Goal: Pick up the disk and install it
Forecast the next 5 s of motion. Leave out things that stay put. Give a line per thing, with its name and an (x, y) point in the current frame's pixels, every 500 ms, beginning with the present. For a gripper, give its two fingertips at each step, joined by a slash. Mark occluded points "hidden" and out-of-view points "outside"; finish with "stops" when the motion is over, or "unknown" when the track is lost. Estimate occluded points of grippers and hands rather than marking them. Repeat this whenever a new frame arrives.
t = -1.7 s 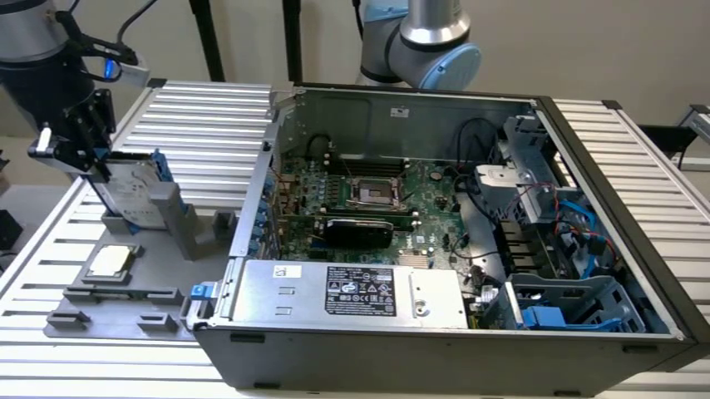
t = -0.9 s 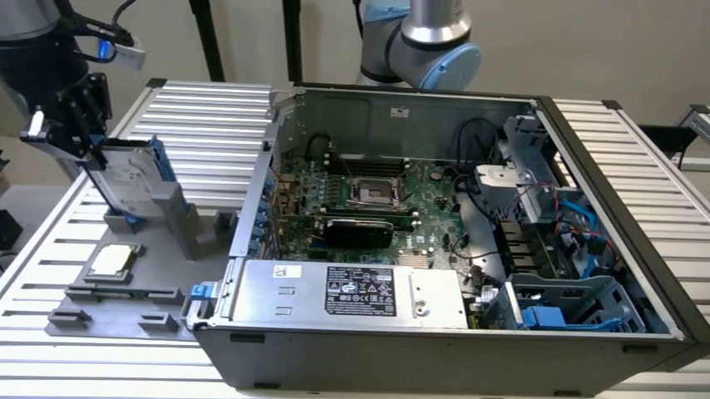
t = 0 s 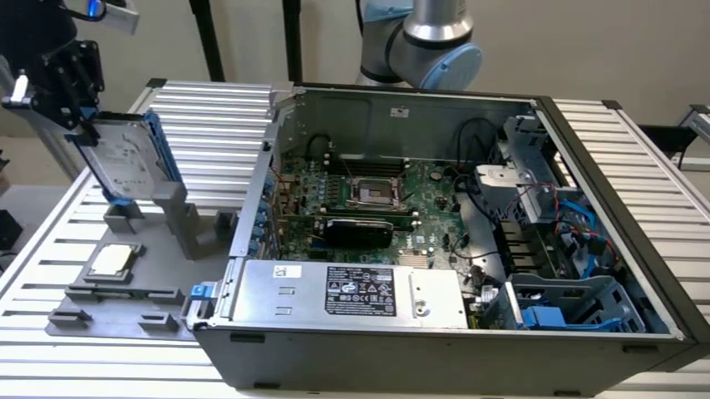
hard disk in blue caddy: (129, 160) (132, 145) (136, 130) (139, 115) (143, 100) (152, 86) (164, 73) (179, 61) (196, 55) (212, 59) (229, 65)
gripper: (99, 131)/(91, 143) (95, 116)/(86, 128) (91, 99)/(82, 111) (92, 82)/(83, 93) (104, 66)/(95, 77) (118, 50)/(109, 61) (131, 34)/(123, 45) (146, 16)/(138, 28) (164, 9)/(156, 21) (182, 14)/(175, 26) (198, 20)/(192, 33)

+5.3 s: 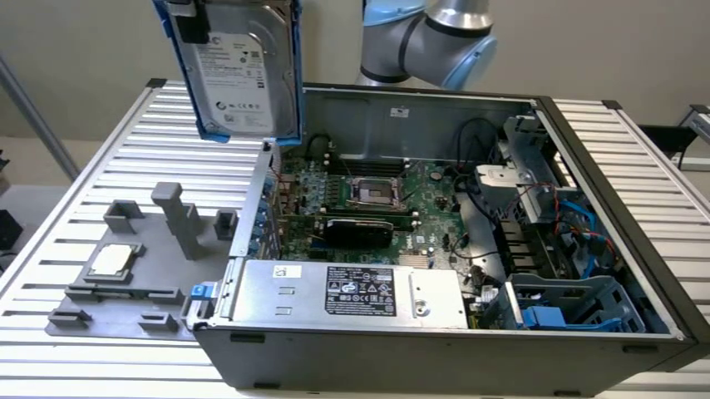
hard disk in blue caddy: (238, 69) (261, 73) (285, 78) (309, 83) (337, 89) (364, 94) (391, 100) (414, 108) (437, 118) (458, 129) (481, 140)
gripper: (209, 24)/(203, 37) (231, 30)/(225, 44) (255, 35)/(251, 49) (281, 39)/(278, 54) (306, 44)/(305, 58) (333, 49)/(332, 65) (359, 56)/(360, 72) (382, 65)/(383, 82) (402, 76)/(405, 93) (424, 87)/(428, 105) (446, 99)/(451, 118)

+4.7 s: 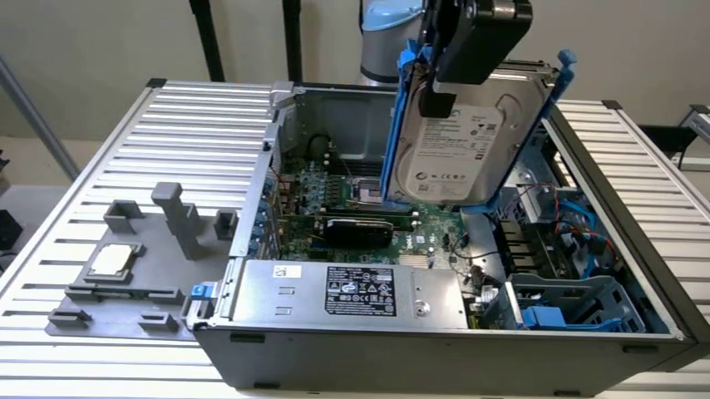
hard disk in blue caddy: (467, 133) (491, 145) (515, 157) (539, 170) (562, 182) (591, 198) (614, 209) (632, 218) (638, 223) stops
gripper: (433, 92)/(437, 110) (456, 103)/(461, 123) (480, 115)/(487, 136) (505, 127)/(513, 149) (531, 141)/(542, 163) (559, 154)/(571, 178) (589, 166)/(603, 191) (616, 172)/(631, 197) (623, 181)/(639, 206) stops

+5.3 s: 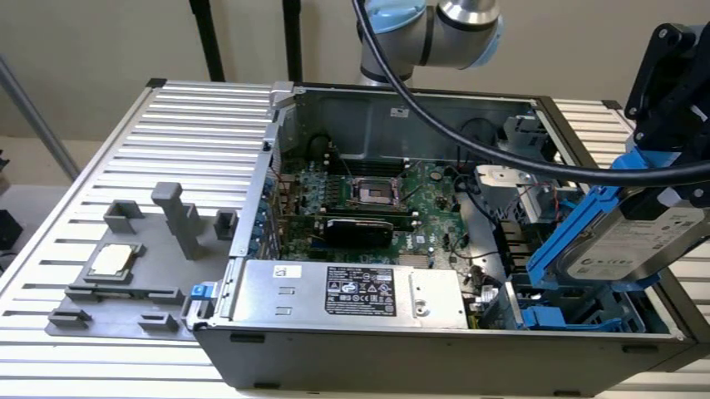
hard disk in blue caddy: (635, 226) (632, 230) (629, 234) (626, 239) (622, 241) (617, 243) (612, 246) (608, 248) (602, 251) (597, 254) (592, 260)
gripper: (621, 184)/(636, 209) (621, 185)/(636, 209) (620, 192)/(635, 216) (616, 198)/(630, 222) (609, 200)/(623, 224) (603, 202)/(617, 225) (600, 205)/(613, 229) (597, 208)/(610, 232) (594, 211)/(607, 234) (590, 214)/(603, 237) (585, 218)/(598, 241)

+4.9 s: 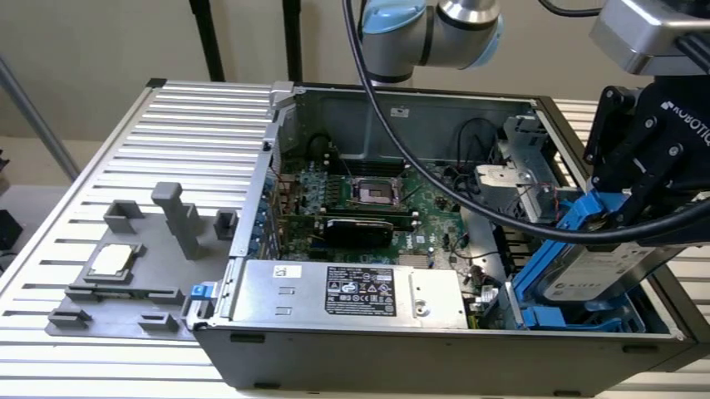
hard disk in blue caddy: (593, 257) (586, 269) (578, 282) (570, 292) (562, 303) (554, 314) stops
gripper: (586, 218)/(599, 240) (582, 222)/(595, 245) (578, 225)/(591, 249) (575, 223)/(592, 253) (583, 221)/(600, 252) (603, 219)/(621, 249) (623, 219)/(643, 249) (628, 224)/(647, 254) (626, 229)/(645, 259) (620, 235)/(638, 264) (614, 240)/(632, 269)

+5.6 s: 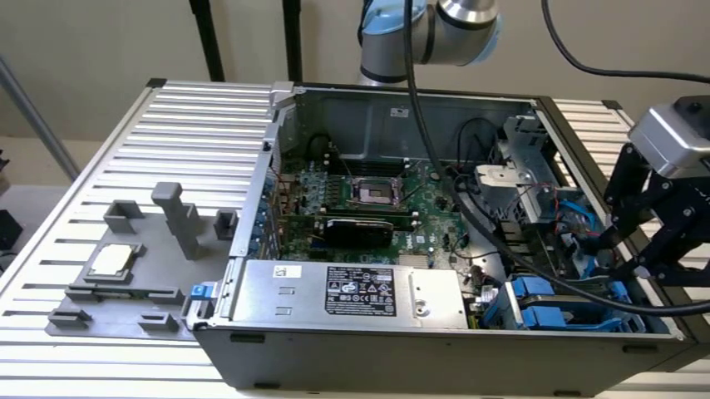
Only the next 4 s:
gripper: (605, 245)/(622, 273) (593, 246)/(609, 274) (587, 244)/(603, 271) (585, 243)/(601, 271) (579, 235)/(603, 277) (571, 236)/(596, 281) (575, 243)/(601, 289) (584, 247)/(609, 294) (595, 252)/(621, 301)

